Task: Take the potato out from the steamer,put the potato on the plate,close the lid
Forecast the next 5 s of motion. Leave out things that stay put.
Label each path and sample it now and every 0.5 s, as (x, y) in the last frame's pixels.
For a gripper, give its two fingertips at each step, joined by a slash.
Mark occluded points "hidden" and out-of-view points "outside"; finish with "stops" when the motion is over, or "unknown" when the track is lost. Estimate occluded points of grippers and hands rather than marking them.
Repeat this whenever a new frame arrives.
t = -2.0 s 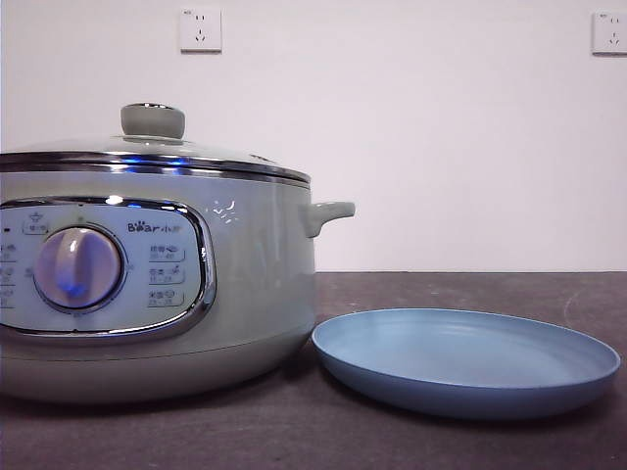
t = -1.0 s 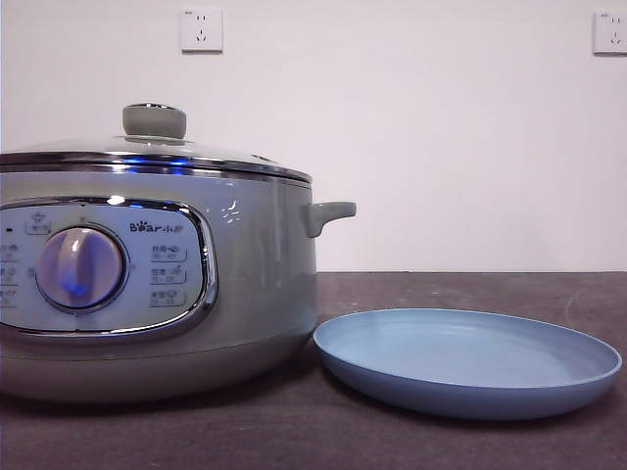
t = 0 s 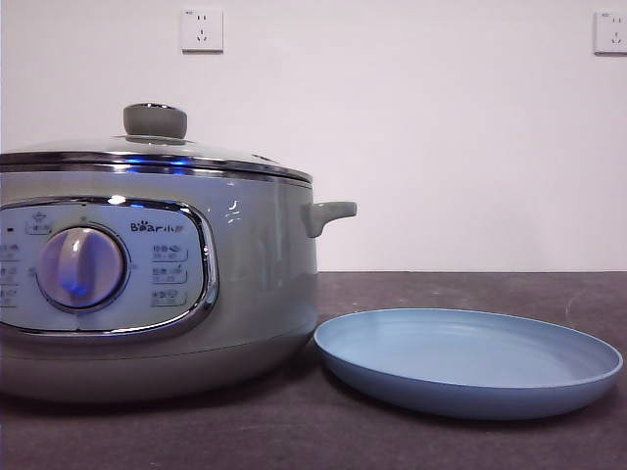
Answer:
glass steamer lid with knob: (154, 153) (154, 153) (154, 153) (154, 153) (153, 153) (146, 133) hidden hidden hidden hidden hidden
left gripper: outside (119, 55)/(174, 32) (125, 120)/(182, 104) (125, 139)/(185, 130) (135, 135)/(183, 131) (125, 101)/(177, 102) outside outside outside outside outside
right gripper: outside outside outside outside outside outside outside outside outside (111, 191)/(177, 191) (118, 259)/(165, 255)

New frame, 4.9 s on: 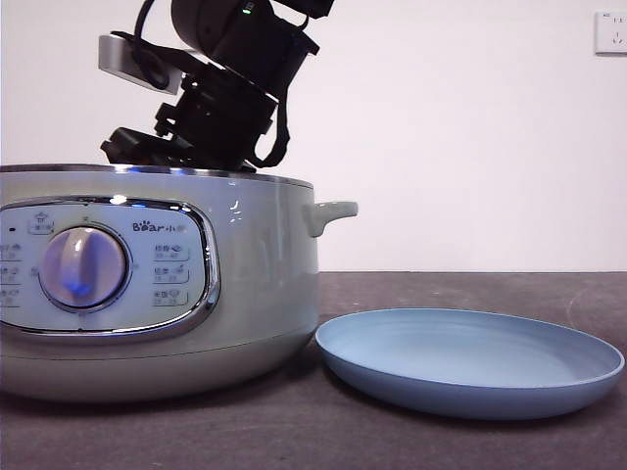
glass steamer lid with knob: hidden hidden hidden hidden hidden hidden hidden (163, 17) (158, 77) (164, 134) (158, 151)
brown potato: hidden hidden hidden (495, 116) (487, 279) (475, 332) (472, 336) stops
left gripper: outside outside outside outside outside outside outside outside (149, 48)/(198, 42) (156, 110)/(204, 106) (144, 131)/(193, 128)
right gripper: (118, 259)/(165, 255) outside outside (452, 109)/(513, 99) (440, 268)/(500, 262) (427, 316)/(491, 311) (437, 244)/(514, 247) (529, 46)/(563, 27) outside outside outside

